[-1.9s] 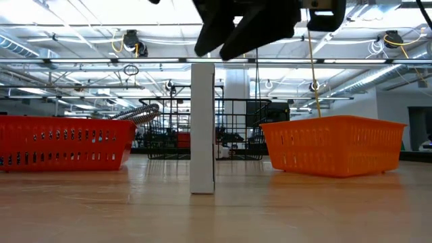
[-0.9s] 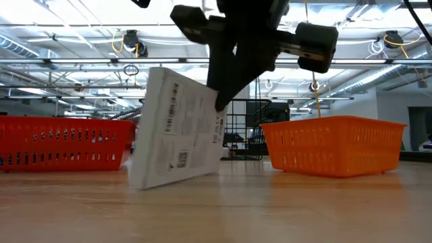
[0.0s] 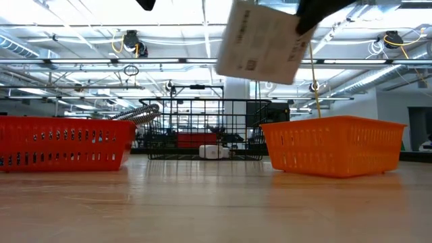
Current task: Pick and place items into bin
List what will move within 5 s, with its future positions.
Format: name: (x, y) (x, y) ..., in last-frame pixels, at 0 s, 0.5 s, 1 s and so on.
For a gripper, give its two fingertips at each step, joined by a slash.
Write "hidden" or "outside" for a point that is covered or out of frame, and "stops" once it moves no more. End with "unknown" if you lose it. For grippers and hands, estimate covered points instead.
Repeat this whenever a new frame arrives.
white and green flat box: (265, 42) (311, 102) (319, 110) (338, 80) (334, 112) (316, 133) (316, 137) (317, 138) (317, 138) (317, 141) (317, 150)
orange plastic basket: (333, 146) (333, 146) (360, 136) (369, 146) (362, 146) (326, 146) (318, 146) stops
robot's right gripper: (294, 25)/(292, 23) (339, 65)/(337, 63) (339, 80)/(337, 78) (380, 53)/(377, 52) (369, 88)/(366, 86) (339, 118)/(336, 116) (342, 119)/(332, 111) (348, 93)/(327, 80) (314, 80)/(302, 71) (311, 107)/(310, 106) (316, 103)/(316, 103)

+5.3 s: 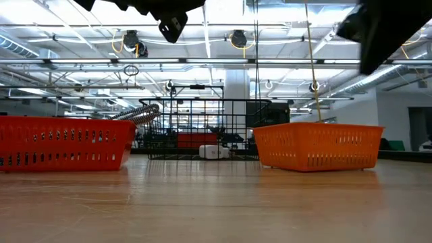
robot's left gripper: outside outside outside outside outside outside outside (222, 0)/outside (222, 1)/outside (221, 4)/outside (220, 6)/outside
robot's right gripper: (359, 71)/(359, 71) outside outside outside outside outside outside outside/(419, 142) outside outside outside

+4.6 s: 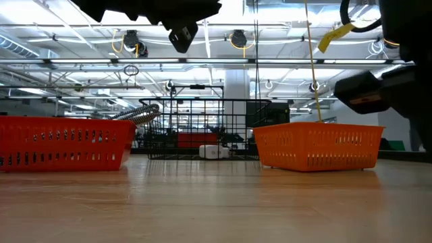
white and green flat box: hidden (424, 194) (410, 171) (388, 131) (351, 63) (319, 97) (312, 124) (313, 136) (315, 141) stops
robot's left gripper: (220, 6)/(219, 0) (220, 6)/outside (220, 6)/outside (220, 6)/(219, 0) (220, 6)/outside (221, 6)/outside (220, 7)/(218, 1) (222, 7)/(221, 1) (207, 16)/(205, 12) (153, 17)/(151, 14) (118, 9)/(116, 5)
robot's right gripper: outside outside outside (413, 103)/(412, 103) (350, 48)/(350, 48) (315, 75)/(315, 75) (316, 93)/(316, 93) (309, 99)/(301, 99) (308, 66)/(301, 73) outside/(335, 4) outside/(355, 9)

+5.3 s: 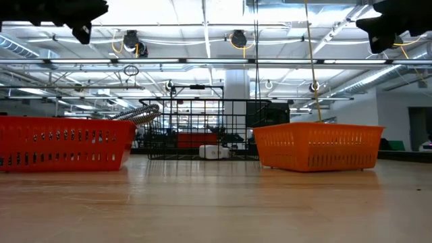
robot's left gripper: (109, 8)/(107, 4) (98, 24)/(96, 21) (104, 56)/(102, 53) (106, 62)/(104, 59) (110, 65)/(108, 63) stops
robot's right gripper: (376, 1)/(359, 16) (374, 18)/(358, 32) (358, 52)/(345, 61) (343, 81)/(337, 88) stops

